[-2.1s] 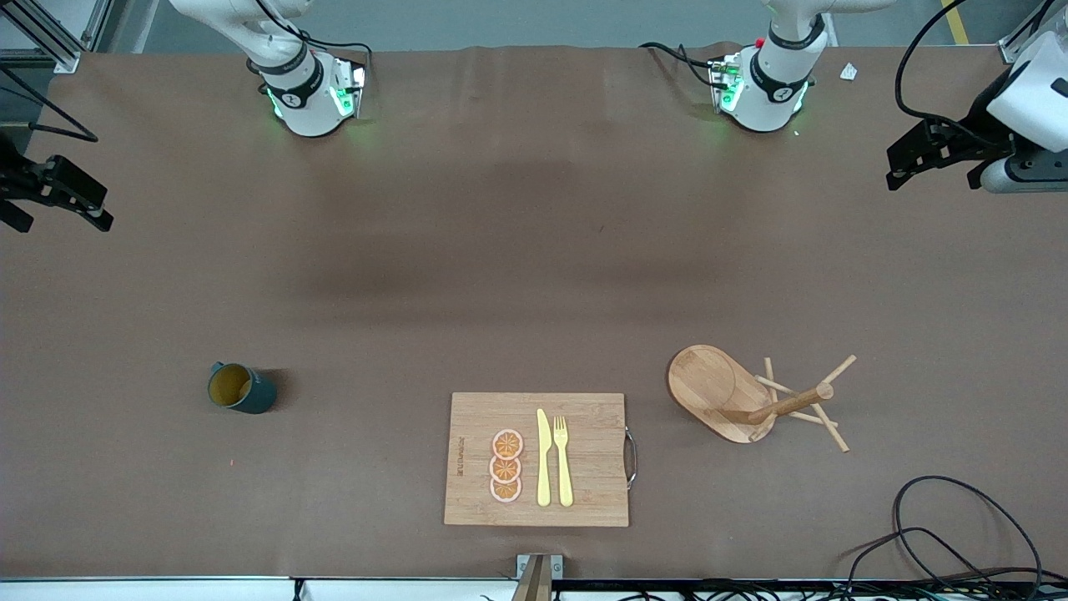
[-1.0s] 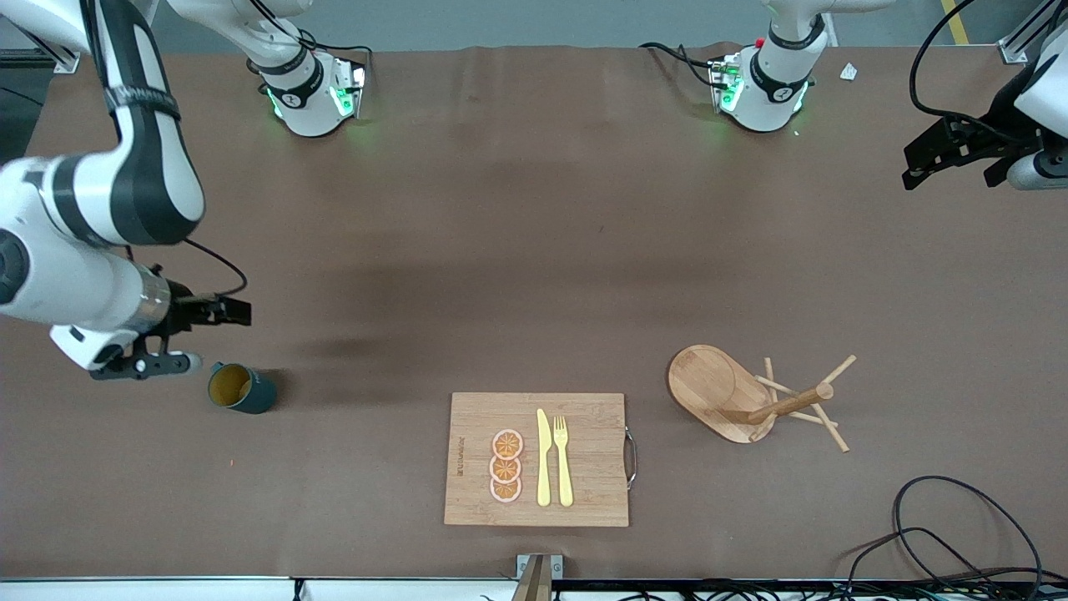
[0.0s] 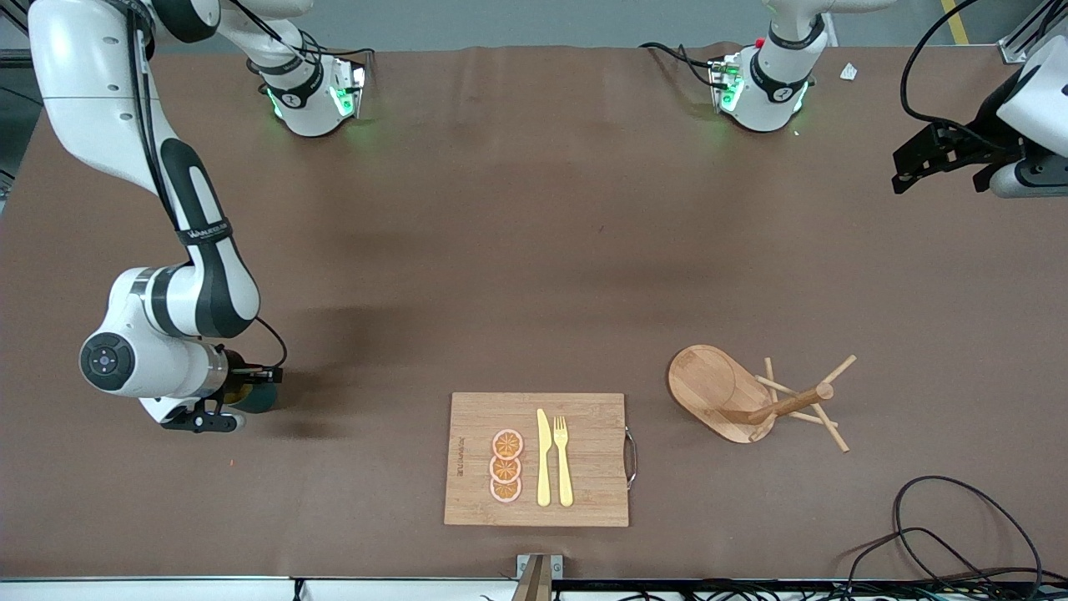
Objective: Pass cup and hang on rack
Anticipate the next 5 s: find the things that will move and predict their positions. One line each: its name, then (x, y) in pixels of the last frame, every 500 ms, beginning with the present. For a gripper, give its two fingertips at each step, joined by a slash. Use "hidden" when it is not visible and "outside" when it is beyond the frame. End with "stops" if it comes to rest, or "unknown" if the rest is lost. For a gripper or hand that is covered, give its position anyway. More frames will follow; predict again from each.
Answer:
dark teal mug: (242, 389) (245, 391) (334, 397) (438, 372) (546, 335) (626, 307) (633, 306) stops
robot's left gripper: (898, 188)/(972, 186) (898, 189)/(973, 187) (901, 188)/(975, 185) (897, 189)/(971, 187) (854, 207)/(925, 209) (832, 218)/(898, 222) (809, 237)/(872, 238) (710, 261)/(769, 254) (630, 271)/(681, 248) (605, 271)/(643, 239) (600, 275)/(630, 240)
robot's right gripper: (249, 375)/(277, 376) (255, 382)/(257, 382) (318, 396)/(320, 396) (497, 337)/(499, 337) (607, 313)/(610, 312) (638, 291)/(640, 291) (624, 295)/(653, 291) (563, 328)/(613, 326) (335, 390)/(393, 396) (156, 373)/(217, 383) (94, 301)/(158, 310)

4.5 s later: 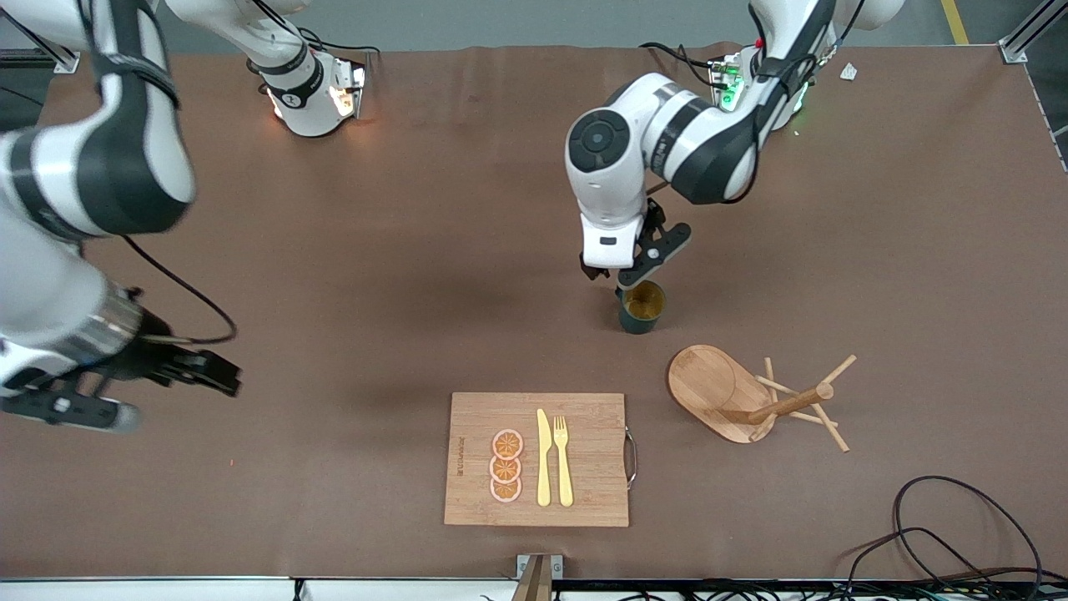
dark teal mug: (639, 305) (639, 305) (639, 305) (639, 305) (639, 305) (638, 308) (623, 326) (610, 331) (622, 322) (643, 309) (677, 321)
robot's left gripper: (605, 272)/(645, 240) (600, 274)/(631, 239) (596, 287)/(624, 256) (606, 295)/(631, 270) (610, 298)/(628, 282) (618, 300)/(626, 293) (607, 316)/(615, 310) (584, 314)/(594, 308) (594, 294)/(605, 287) (631, 287)/(639, 279) (684, 311)/(688, 300)
robot's right gripper: (169, 379)/(230, 389) (97, 307)/(160, 316) (37, 271)/(107, 273) (27, 231)/(97, 237) stops

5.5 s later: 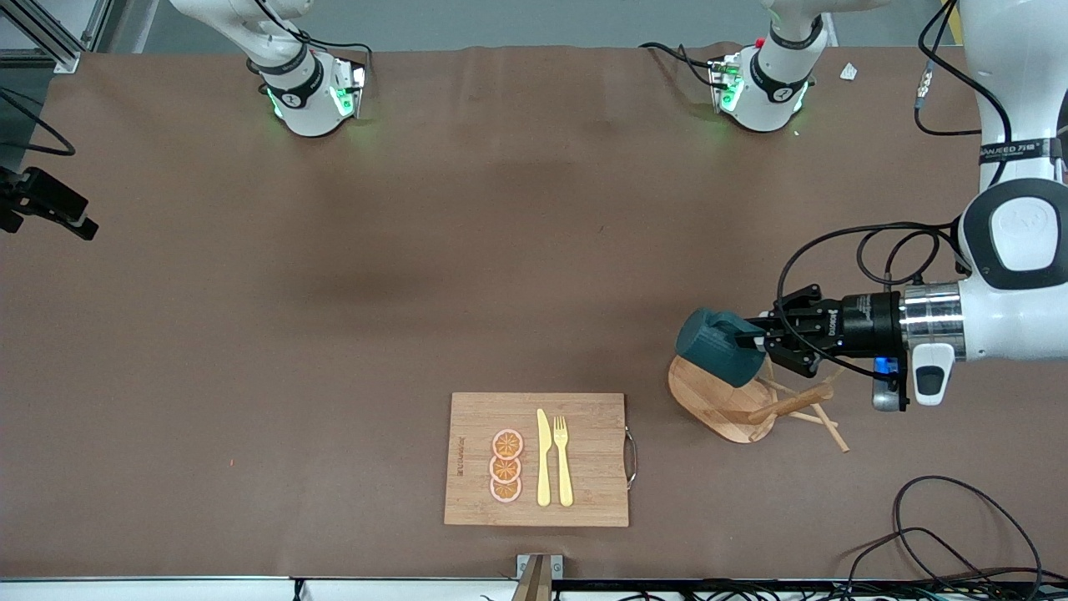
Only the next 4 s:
dark teal mug: (721, 346) (731, 356) (742, 367) (768, 383) (761, 393) stops
robot's left gripper: (737, 339)/(739, 328) (751, 352)/(752, 341) (762, 363)/(763, 352) (787, 380)/(786, 368) (787, 392)/(786, 374) (785, 400)/(786, 349) (747, 336)/(781, 301) (827, 269)/(897, 260) (865, 188)/(940, 184)

